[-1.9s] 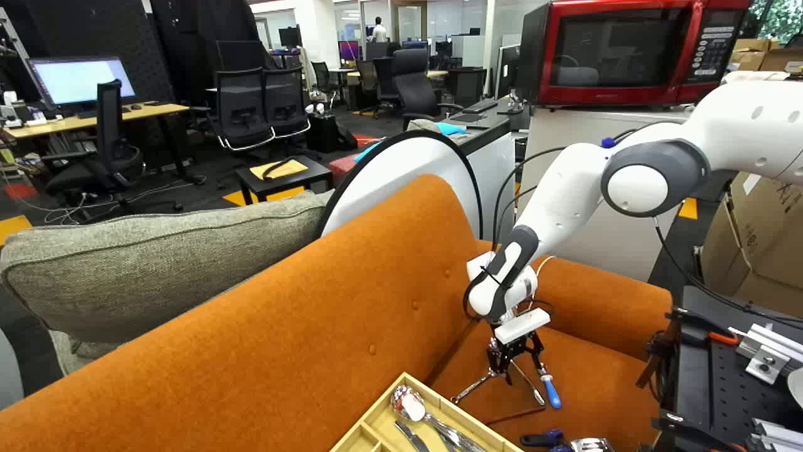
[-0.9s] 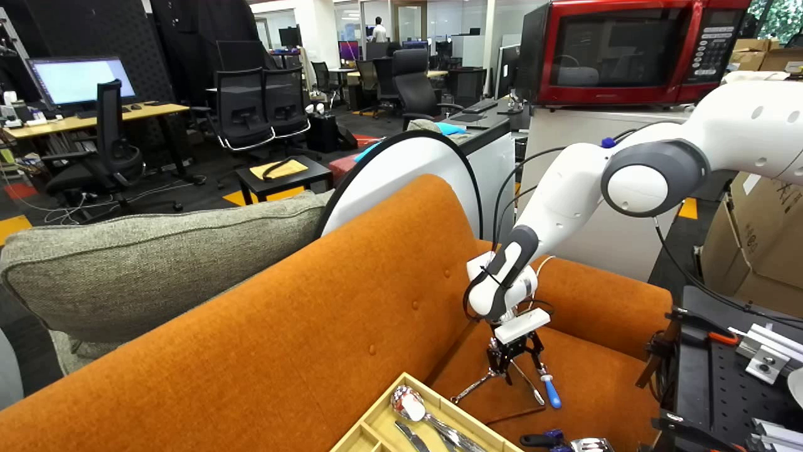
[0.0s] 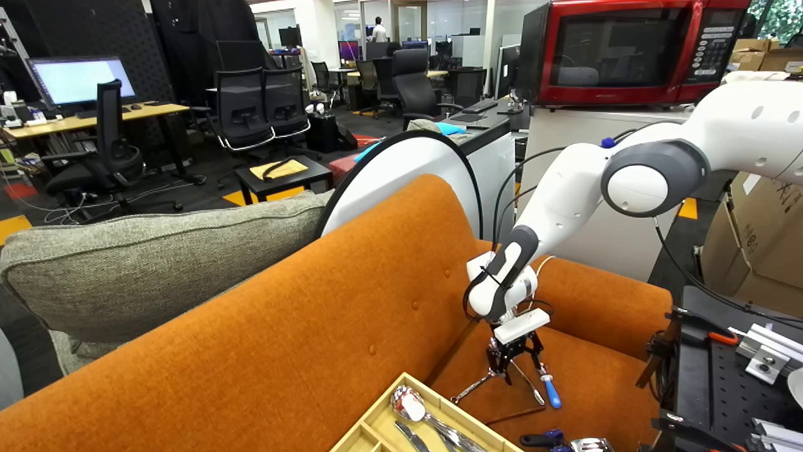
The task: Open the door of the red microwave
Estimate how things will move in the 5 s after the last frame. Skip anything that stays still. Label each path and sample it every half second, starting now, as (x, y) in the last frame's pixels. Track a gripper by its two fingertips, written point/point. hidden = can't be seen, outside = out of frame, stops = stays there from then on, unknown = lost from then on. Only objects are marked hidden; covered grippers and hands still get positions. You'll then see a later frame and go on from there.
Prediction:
gripper: (537, 368)/(511, 383) (523, 359)/(497, 370) (517, 350)/(490, 357) (517, 349)/(489, 356) (509, 328)/(482, 332) (517, 306)/(488, 306) (511, 285)/(482, 284) (514, 286)/(484, 285) (505, 246)/(476, 240) (517, 215)/(487, 205) (522, 213)/(492, 201)

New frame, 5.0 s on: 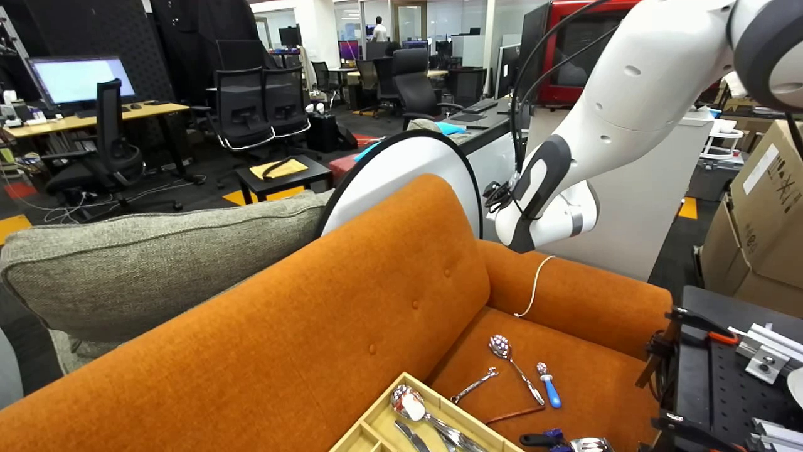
gripper: (522, 213)/(492, 201) (527, 206)/(497, 195) (562, 175)/(530, 161) (577, 151)/(547, 132) (592, 146)/(562, 126) (659, 115)/(630, 89) (716, 98)/(692, 64) (720, 95)/(697, 61) (719, 94)/(694, 61) (749, 65)/(715, 38) (752, 63)/(719, 35)

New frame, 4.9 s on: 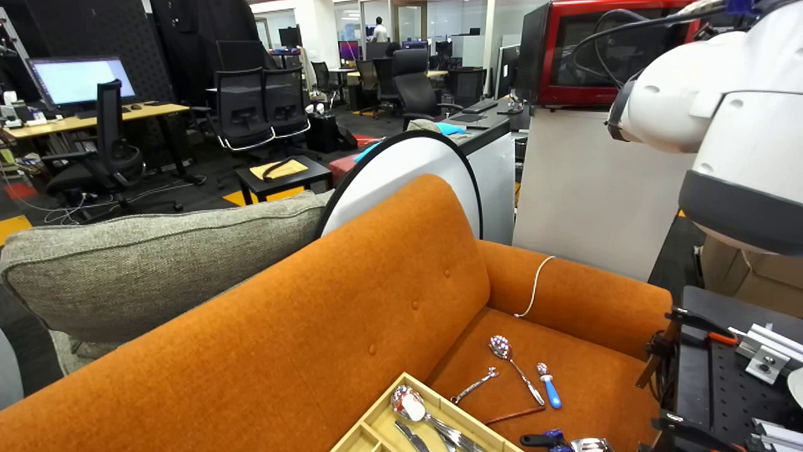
gripper: (752, 63)/(719, 35) (753, 60)/(715, 38) (799, 32)/(752, 18) (795, 32)/(748, 18) (737, 19)/(692, 11) outside outside outside (715, 5)/(666, 10) (764, 16)/(710, 22) (791, 28)/(736, 33)

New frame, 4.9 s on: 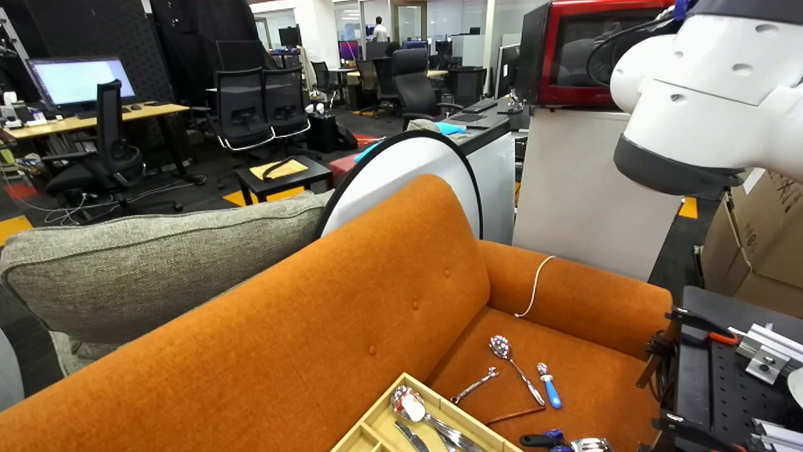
gripper: (793, 27)/(737, 32) (791, 29)/(735, 33) (738, 44)/(689, 50) (748, 49)/(699, 55) (735, 55)/(688, 59) (726, 64)/(681, 66) (720, 67)/(677, 68) (713, 63)/(670, 65) (712, 60)/(669, 62) (701, 65)/(670, 66) (688, 68)/(676, 68)

